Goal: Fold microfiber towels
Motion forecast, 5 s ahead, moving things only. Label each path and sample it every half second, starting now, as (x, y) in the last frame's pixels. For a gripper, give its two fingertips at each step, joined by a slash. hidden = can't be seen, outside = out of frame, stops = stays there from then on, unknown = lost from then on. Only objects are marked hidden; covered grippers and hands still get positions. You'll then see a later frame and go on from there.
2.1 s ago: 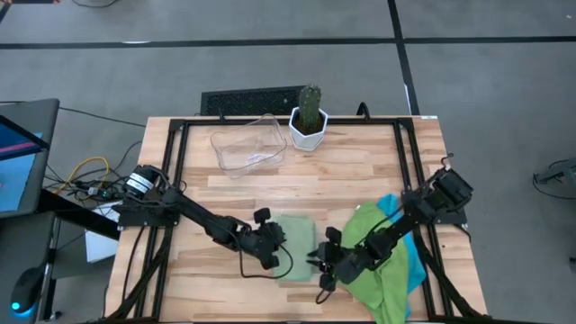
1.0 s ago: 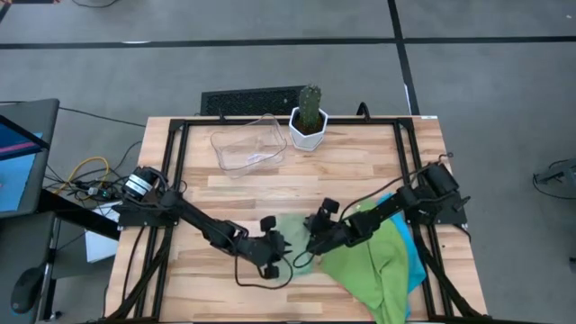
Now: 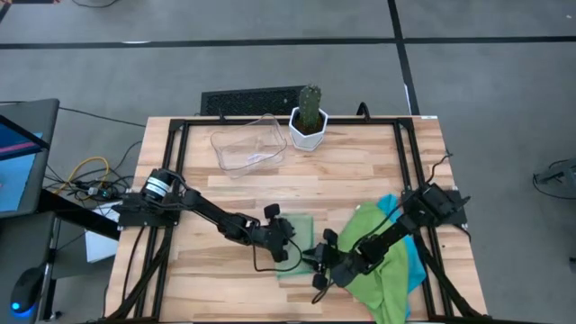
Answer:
pale mint microfiber towel: (293, 245) (293, 245) (294, 245) (294, 246) (294, 246) (294, 246) (295, 245) (295, 245) (296, 236) (263, 193) (242, 150)
robot's left gripper: (290, 229)/(291, 234) (290, 228)/(291, 233) (290, 228)/(291, 233) (290, 228)/(291, 233) (285, 218)/(286, 223) (282, 229)/(283, 234) (270, 227)/(271, 231) (266, 227)/(267, 231) (263, 225)/(263, 229) (238, 206)/(239, 211) (227, 197)/(228, 202)
robot's right gripper: (302, 260)/(303, 253) (300, 253)/(302, 246) (302, 261)/(303, 254) (299, 271)/(300, 265) (299, 271)/(299, 263) (307, 226)/(307, 212) (294, 224)/(291, 210) (296, 225)/(294, 214) (293, 214)/(293, 213) (266, 177)/(266, 175) (249, 135)/(249, 133)

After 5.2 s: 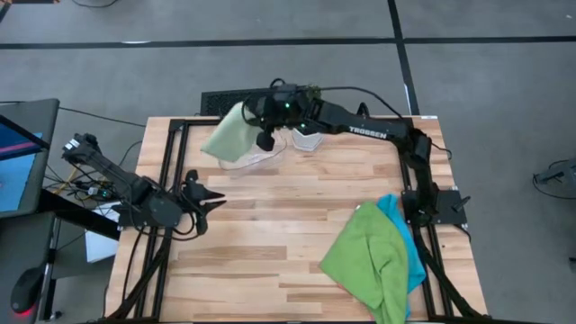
pale mint microfiber towel: (234, 132) (228, 131) (234, 139) (240, 147) (245, 151) stops
robot's left gripper: (225, 196)/(226, 201) (220, 192)/(221, 197) (218, 189)/(219, 194) (218, 189)/(219, 194) (218, 189)/(219, 194) (218, 189)/(219, 194) (219, 186)/(220, 191) (248, 205)/(249, 215) (301, 236)/(300, 249) (327, 259)/(326, 271) (329, 258)/(328, 270)
robot's right gripper: (247, 122)/(248, 120) (239, 122)/(240, 121) (248, 132)/(249, 132) (252, 142)/(253, 141) (259, 142)/(261, 139) (258, 141)/(265, 132) (271, 141)/(276, 131) (336, 171)/(344, 158) (369, 208)/(379, 198) (371, 217)/(379, 206) (369, 210)/(376, 200)

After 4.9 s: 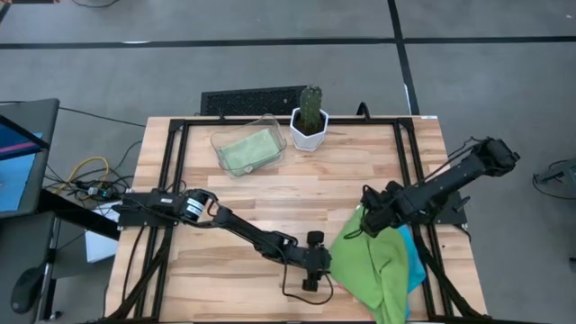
lime green microfiber towel: (371, 261) (372, 261) (371, 259) (368, 261) (367, 261) (350, 261) (330, 254) (304, 237) (294, 235) (290, 244) (284, 251)
robot's left gripper: (330, 259)/(328, 271) (326, 256)/(325, 267) (322, 260)/(322, 260) (312, 255)/(312, 256) (311, 255)/(311, 255) (299, 245)/(299, 245) (266, 233)/(266, 233) (251, 200)/(251, 200) (247, 200)/(247, 200) (241, 241)/(241, 241) (242, 223)/(242, 223)
robot's right gripper: (370, 213)/(377, 202) (364, 205)/(371, 196) (359, 205)/(359, 205) (362, 210)/(367, 198) (358, 212)/(363, 200) (341, 204)/(341, 204) (332, 201)/(332, 201) (326, 179)/(326, 179) (323, 191)/(323, 191) (337, 225)/(337, 225) (334, 211)/(334, 211)

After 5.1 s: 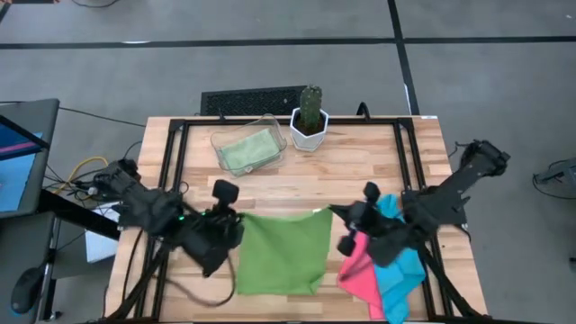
lime green microfiber towel: (283, 252) (278, 241) (278, 245) (278, 252) stops
robot's left gripper: (242, 215)/(242, 215) (240, 200)/(240, 200) (237, 202)/(237, 202) (240, 232)/(240, 233) (238, 247)/(238, 247) (239, 256)/(239, 256) (238, 259)/(237, 261) (232, 254)/(231, 260) (241, 251)/(241, 257) (263, 268)/(261, 275) (276, 282)/(275, 285)
robot's right gripper: (330, 207)/(330, 207) (320, 196)/(320, 196) (317, 208)/(317, 208) (318, 240)/(318, 240) (319, 259)/(319, 259) (321, 264)/(321, 264) (322, 269)/(322, 268) (324, 271)/(324, 270) (323, 281)/(323, 272) (320, 278)/(320, 266) (322, 284)/(321, 274)

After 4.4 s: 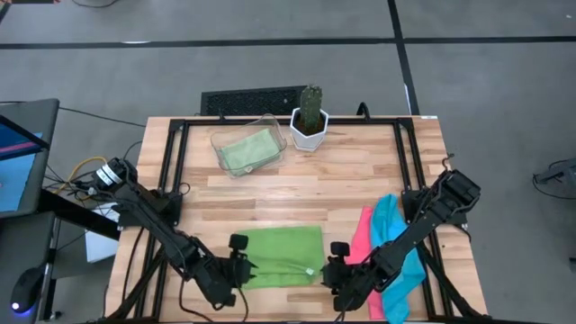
robot's left gripper: (258, 267)/(256, 274) (275, 282)/(273, 285) (275, 280)/(275, 280) (273, 278)/(273, 278) (269, 274)/(269, 274) (268, 271)/(268, 271) (268, 270)/(268, 270) (267, 269)/(267, 269) (266, 269)/(266, 269) (264, 269)/(264, 269) (260, 271)/(260, 271)
robot's right gripper: (321, 283)/(321, 270) (320, 279)/(319, 269) (324, 291)/(323, 284) (315, 257)/(314, 251) (313, 279)/(311, 272) (308, 283)/(306, 276) (322, 284)/(320, 277) (319, 275)/(318, 269) (317, 262)/(317, 249) (316, 277)/(315, 263) (321, 294)/(319, 283)

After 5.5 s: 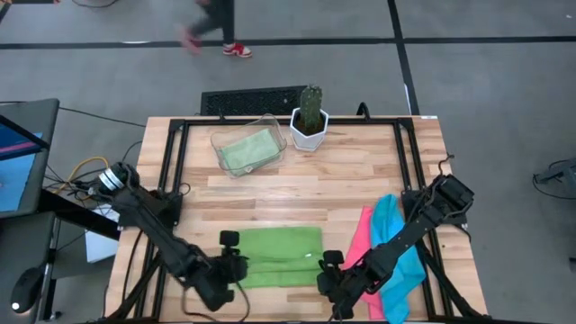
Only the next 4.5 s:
robot's left gripper: (248, 258)/(248, 265) (241, 256)/(239, 268) (239, 268)/(239, 269) (233, 271)/(233, 271) (233, 270)/(233, 271) (233, 270)/(233, 270) (233, 270)/(233, 270) (230, 237)/(230, 237) (232, 256)/(232, 256) (234, 246)/(234, 246)
robot's right gripper: (322, 295)/(320, 284) (320, 293)/(319, 282) (320, 292)/(319, 283) (320, 287)/(319, 278) (313, 264)/(311, 250) (317, 262)/(315, 250) (316, 263)/(316, 262) (313, 230)/(313, 229) (312, 265)/(312, 264) (319, 254)/(318, 254)

